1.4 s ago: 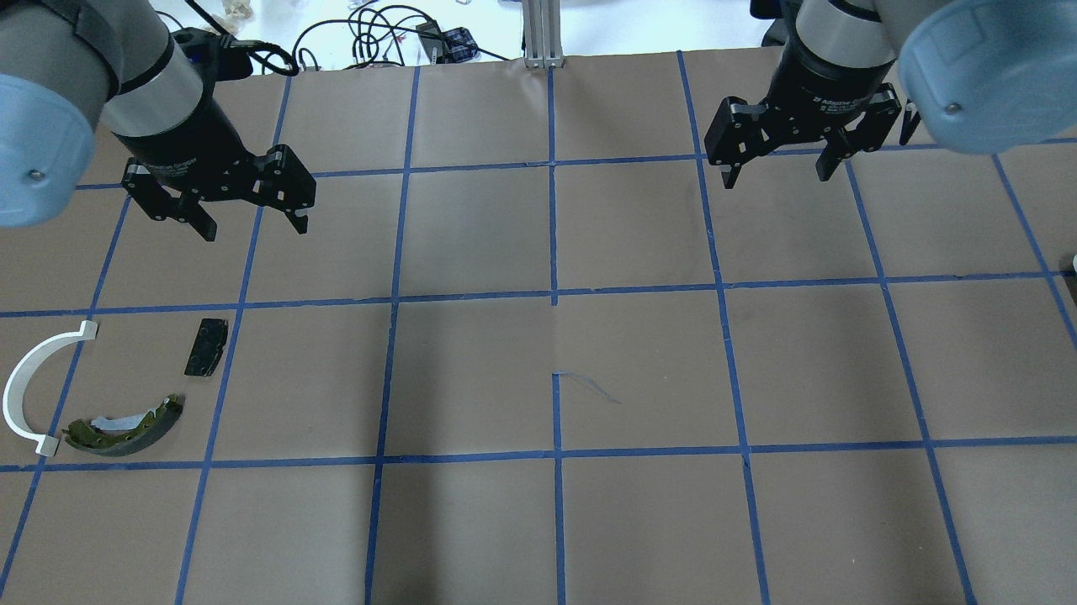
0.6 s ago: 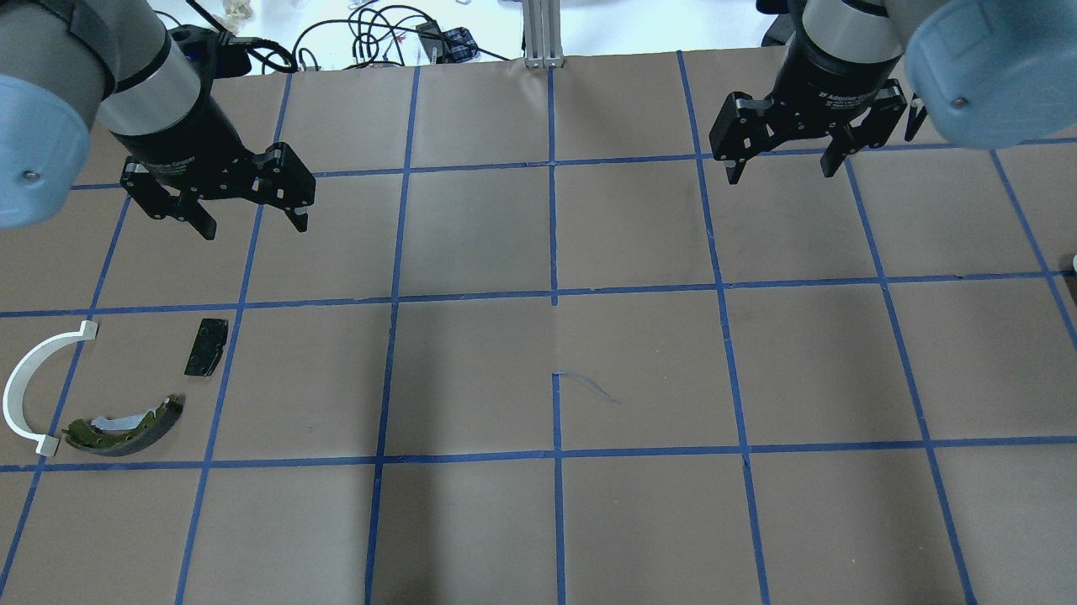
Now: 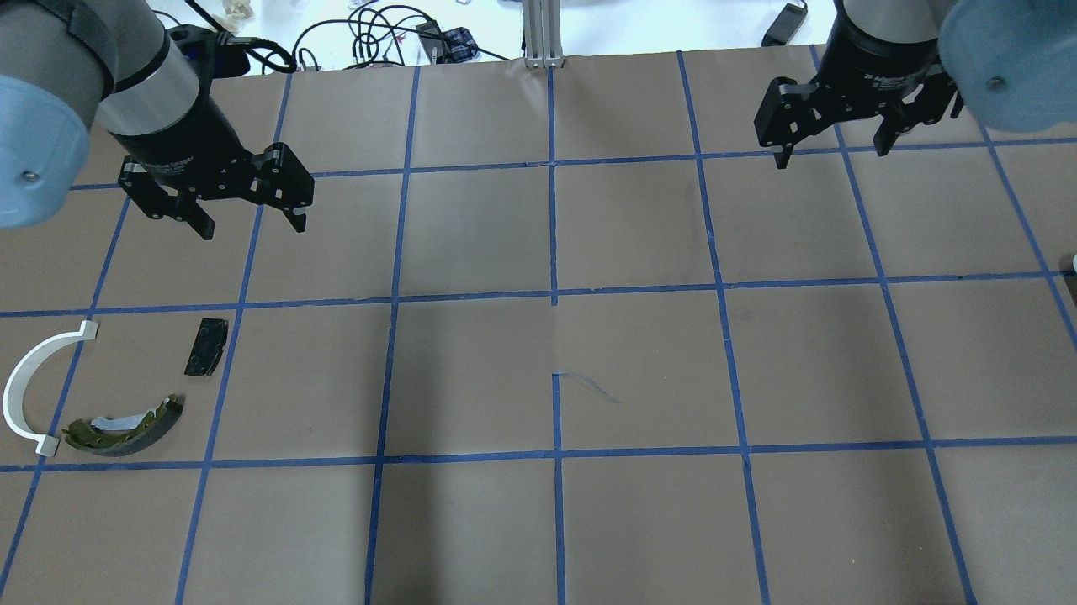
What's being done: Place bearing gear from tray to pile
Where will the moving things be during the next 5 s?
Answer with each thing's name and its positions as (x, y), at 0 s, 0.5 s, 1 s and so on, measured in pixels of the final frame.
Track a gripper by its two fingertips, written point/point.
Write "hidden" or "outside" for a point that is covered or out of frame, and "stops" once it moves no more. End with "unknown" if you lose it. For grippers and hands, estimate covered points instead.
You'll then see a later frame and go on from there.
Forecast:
small black bearing gear: hidden hidden hidden hidden hidden hidden hidden hidden hidden (983, 205) (823, 235)
robot's right gripper: (791, 160)/(884, 147) (961, 156)/(1051, 141) outside outside outside outside outside outside outside (1025, 207)/(1034, 204) (768, 210)/(778, 209)

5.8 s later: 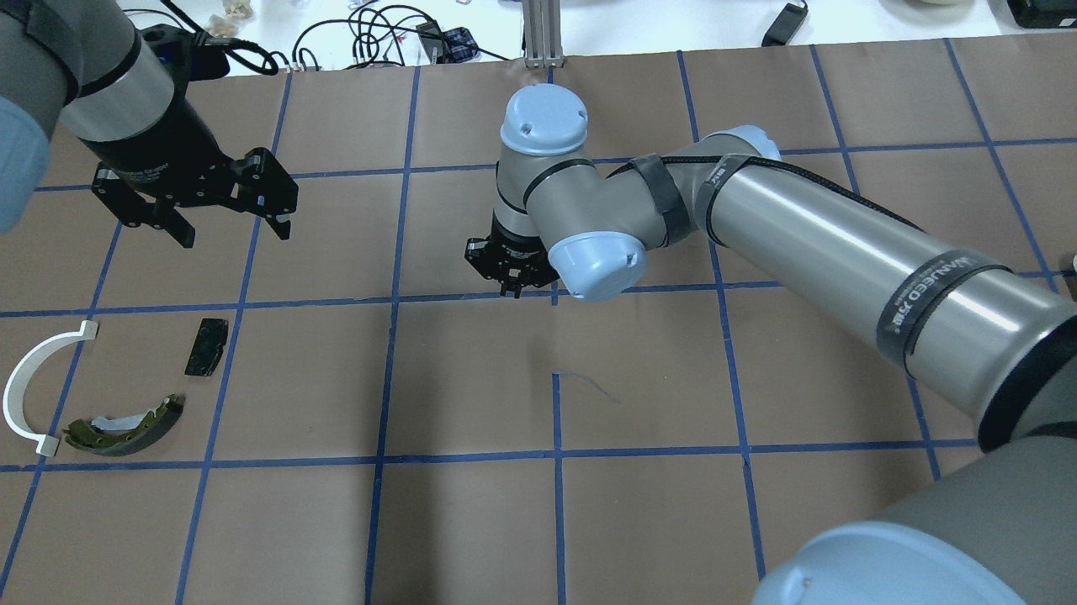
small black bearing gear: (510, 292) (502, 300) (495, 308) (495, 308) (495, 308) (495, 308) (495, 308) (495, 308) (495, 308) (489, 304) (410, 267)
robot's left gripper: (198, 241)/(285, 234) (202, 243)/(288, 235) (227, 260)/(308, 251) (325, 249)/(396, 243) (403, 263)/(467, 263) (436, 277)/(495, 279) (459, 290)/(513, 294) (470, 298)/(516, 303) (473, 304)/(511, 308) (484, 307)/(499, 309) (411, 266)/(426, 268)
robot's right gripper: (513, 294)/(523, 296) (503, 288)/(542, 293) (631, 202)/(697, 202) (863, 167)/(931, 151) (1059, 198)/outside outside outside outside outside outside outside

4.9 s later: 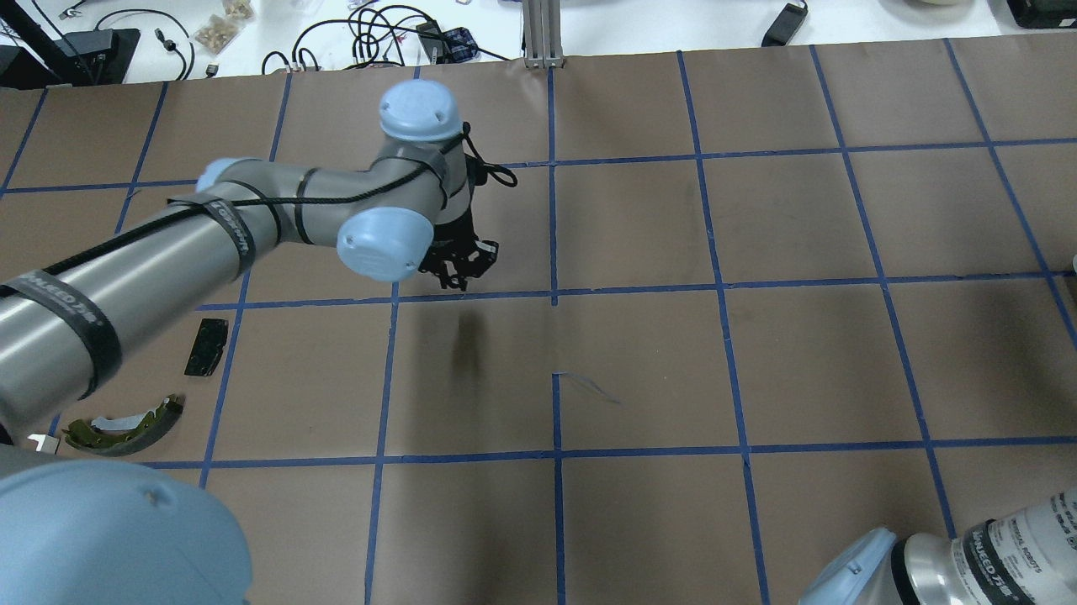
small black bearing gear: (454, 282) (301, 231) (196, 246) (159, 292) (158, 328) (157, 345) (162, 354) stops
small black bearing gear: hidden hidden hidden hidden hidden (880, 200) (748, 212) (578, 249) (521, 302) (513, 314) (512, 314)
robot's left gripper: (450, 286)/(465, 287) (295, 231)/(312, 231) (186, 248)/(203, 248) (150, 295)/(165, 296) (157, 332)/(171, 333) (152, 350)/(167, 351) (149, 351)/(172, 352) (110, 314)/(169, 317) (125, 258)/(187, 259) (185, 234)/(247, 234) (281, 228)/(341, 229)
robot's right gripper: outside outside outside outside outside (927, 198)/(942, 193) (744, 208)/(761, 207) (572, 245)/(589, 247) (515, 262)/(539, 266) (504, 220)/(567, 231) (619, 158)/(694, 165)

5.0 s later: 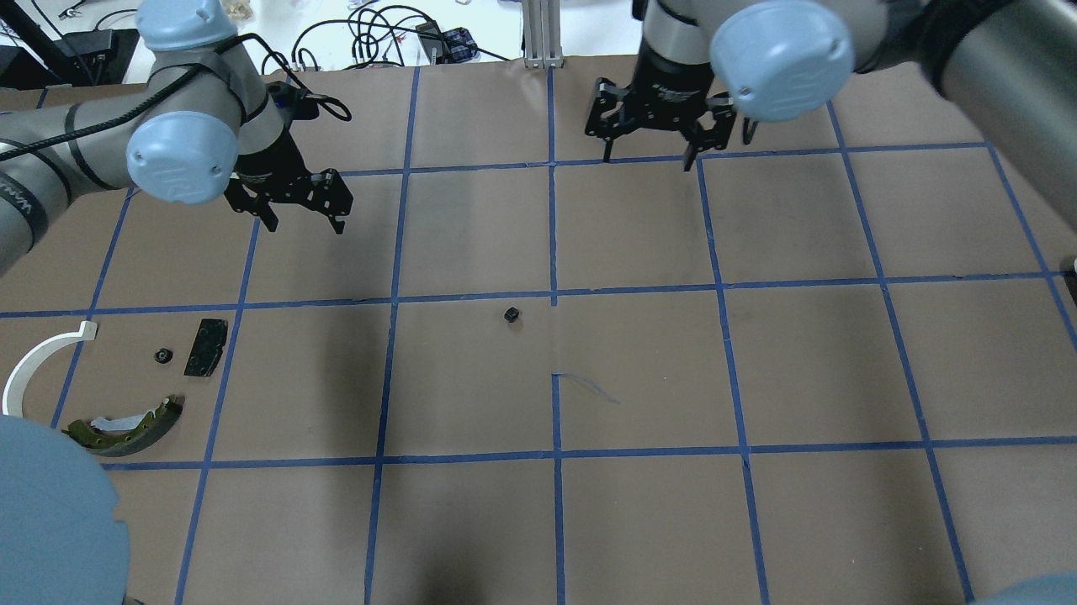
small black bearing gear: (512, 314) (512, 314) (512, 314) (512, 314) (512, 314) (512, 314) (512, 311) (466, 278) (348, 270) (230, 275) (147, 289)
robot's left gripper: (279, 228)/(340, 229) (379, 240)/(437, 247) (449, 269)/(504, 284) (480, 290)/(532, 308) (494, 300)/(535, 315) (499, 305)/(532, 317) (509, 311)/(518, 315) (475, 282)/(483, 284) (313, 230)/(321, 230) (179, 253)/(187, 253) (148, 292)/(155, 292)
robot's right gripper: (617, 158)/(692, 165) (728, 137)/(818, 137) (734, 135)/(826, 133) (734, 130)/(825, 126) (732, 130)/(823, 126) (732, 130)/(823, 126) (732, 130)/(823, 125) (731, 131)/(822, 127) (758, 138)/(851, 132) (757, 119)/(854, 124) (741, 104)/(839, 109)

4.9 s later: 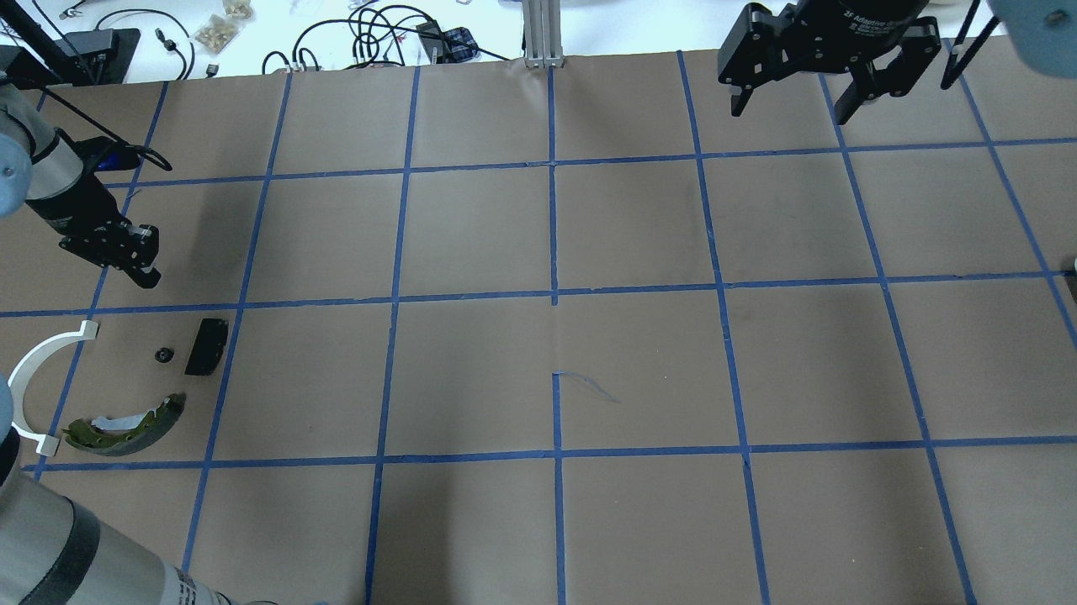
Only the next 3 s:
small black bearing gear: (146, 279) (150, 312) (153, 343) hidden hidden hidden hidden
robot's left gripper: (148, 280)/(156, 280) (138, 318)/(145, 318) (153, 346)/(161, 347) (145, 351)/(155, 352) (131, 343)/(175, 346) stops
robot's right gripper: (740, 110)/(836, 116) (752, 86)/(856, 89) (762, 92)/(870, 95) (752, 155)/(855, 159) (749, 147)/(849, 150) stops

